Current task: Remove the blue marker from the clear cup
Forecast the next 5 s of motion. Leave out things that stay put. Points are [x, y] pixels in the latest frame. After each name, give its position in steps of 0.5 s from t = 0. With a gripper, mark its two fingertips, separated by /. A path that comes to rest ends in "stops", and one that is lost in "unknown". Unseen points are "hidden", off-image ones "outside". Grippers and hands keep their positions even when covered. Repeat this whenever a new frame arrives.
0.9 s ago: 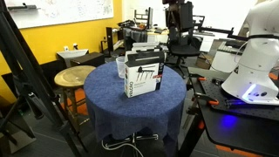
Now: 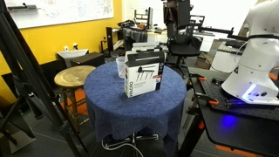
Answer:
gripper: [170, 37]/[180, 42] [165, 9]/[170, 13] outside [141, 12]/[134, 14] [128, 24]/[123, 27] [121, 33]/[119, 37] [120, 42]/[118, 46] [121, 49]/[119, 53] [124, 55]/[122, 59] [125, 57]/[124, 59] [126, 59]/[125, 62]

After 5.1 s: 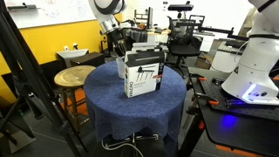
blue marker: [126, 67] [124, 66] [122, 66] [120, 62] [119, 52] [119, 46] hidden hidden hidden hidden [155, 75]
gripper: [127, 60]/[126, 62] [127, 61]/[127, 62] [125, 59]/[125, 60] [122, 54]/[122, 55] [120, 45]/[120, 46] [124, 37]/[124, 37] [138, 40]/[138, 40] [148, 49]/[148, 49] [152, 57]/[152, 57] [153, 58]/[151, 59] [149, 49]/[144, 50]

